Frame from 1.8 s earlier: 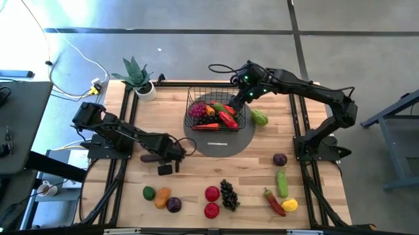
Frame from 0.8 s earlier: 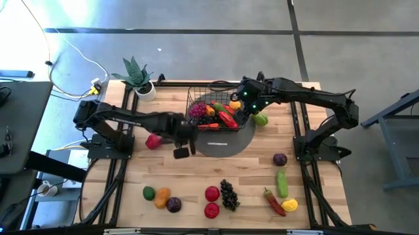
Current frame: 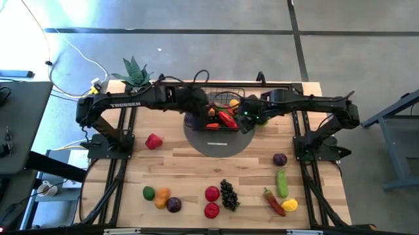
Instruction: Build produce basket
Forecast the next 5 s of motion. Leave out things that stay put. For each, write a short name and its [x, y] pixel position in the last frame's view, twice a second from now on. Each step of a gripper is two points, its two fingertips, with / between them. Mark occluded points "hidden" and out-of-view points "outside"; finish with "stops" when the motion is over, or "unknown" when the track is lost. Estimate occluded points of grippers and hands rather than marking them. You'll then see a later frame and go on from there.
robot's left gripper: [207, 109]/[207, 110] [211, 104]/[211, 106] [213, 104]/[214, 108] [213, 101]/[215, 109] [213, 106]/[216, 113] [214, 119]/[216, 126] [215, 128]/[216, 136] [215, 133]/[216, 141] [215, 136]/[216, 145] stops
robot's right gripper: [246, 124]/[256, 118] [248, 136]/[259, 131] [255, 152]/[266, 147] [263, 167]/[275, 161] [273, 179]/[284, 172] [273, 188]/[284, 180] [270, 200]/[280, 192] [267, 205]/[277, 198] [266, 205]/[275, 198] [266, 204]/[275, 197] [266, 200]/[269, 197]

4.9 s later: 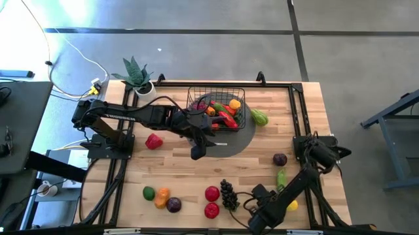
robot's left gripper: [215, 136]/[216, 145] [215, 135]/[215, 144] [209, 109]/[210, 118] [198, 93]/[201, 102] [190, 94]/[192, 102] [186, 97]/[190, 104] [178, 108]/[184, 113] [175, 115]/[181, 121] [176, 117]/[181, 122] [176, 116]/[181, 122] [172, 120]/[176, 127]
robot's right gripper: [266, 200]/[270, 197] [259, 194]/[263, 191] [247, 168]/[250, 166] [236, 137]/[240, 135] [221, 117]/[224, 115] [220, 103]/[223, 100] [218, 101]/[219, 98] [218, 103]/[219, 100] [217, 102]/[219, 98] [218, 102]/[221, 95] [220, 107]/[225, 100]

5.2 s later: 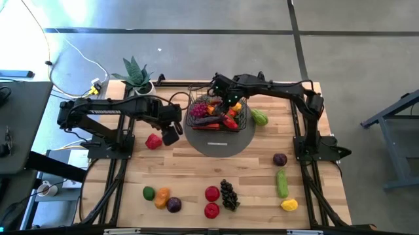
robot's left gripper: [169, 124]/[172, 131] [160, 132]/[163, 139] [153, 147]/[157, 154] [138, 150]/[141, 157] [138, 163]/[137, 171] [144, 182]/[140, 191] [148, 185]/[144, 194] stops
robot's right gripper: [221, 109]/[225, 104] [220, 112]/[226, 106] [225, 114]/[229, 108] [224, 116]/[229, 109] [225, 120]/[229, 113] [225, 122]/[229, 115] [225, 124]/[228, 116] [223, 138]/[226, 130] [223, 150]/[227, 143] stops

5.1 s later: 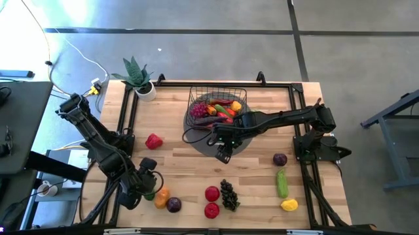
green lime: [149, 193] [149, 193] [149, 193] [149, 193] [149, 193] hidden hidden [164, 165] [174, 144] [180, 123] [186, 111]
robot's left gripper: [150, 185]/[146, 193] [151, 189]/[145, 197] [152, 185]/[141, 198] [153, 184]/[143, 198] [153, 186]/[143, 199] [155, 187]/[149, 197] [156, 182]/[152, 189] [165, 161]/[163, 169] [177, 140]/[176, 148] [181, 117]/[182, 125] [187, 104]/[190, 112]

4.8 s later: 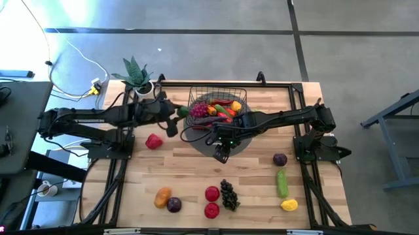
green lime: [183, 112] [192, 109] [201, 107] [206, 104] [207, 101] stops
robot's left gripper: [183, 108]/[186, 115] [196, 102]/[198, 110] [203, 98]/[206, 109] [202, 95]/[206, 107] [192, 96]/[195, 108] [181, 101]/[184, 114] [181, 109]/[182, 122] [182, 113]/[182, 127] [182, 117]/[182, 131] stops
robot's right gripper: [218, 151]/[222, 144] [215, 150]/[218, 142] [214, 150]/[217, 142] [214, 150]/[217, 142] [215, 155]/[218, 148] [218, 166]/[225, 158] [224, 183]/[234, 175] [231, 199]/[240, 190] [229, 201]/[240, 192] [227, 203]/[238, 196] [227, 202]/[238, 196]

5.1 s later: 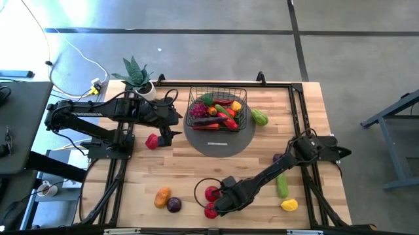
black grape bunch: hidden hidden hidden hidden hidden [226, 128] [225, 117] [225, 103] stops
robot's left gripper: [182, 118]/[182, 132] [182, 118]/[182, 132] [182, 118]/[182, 132] [182, 118]/[182, 132] [182, 118]/[182, 132] [182, 118]/[182, 132] [182, 118]/[182, 132] [179, 119]/[181, 132] [172, 116]/[176, 128] stops
robot's right gripper: [228, 202]/[238, 196] [234, 198]/[236, 197] [236, 188]/[237, 187] [234, 173]/[236, 173] [233, 154]/[234, 153] [233, 125]/[234, 124] [232, 108]/[233, 106] [231, 103]/[232, 102] [230, 106]/[232, 104] [231, 108]/[236, 104] [229, 108]/[235, 103]

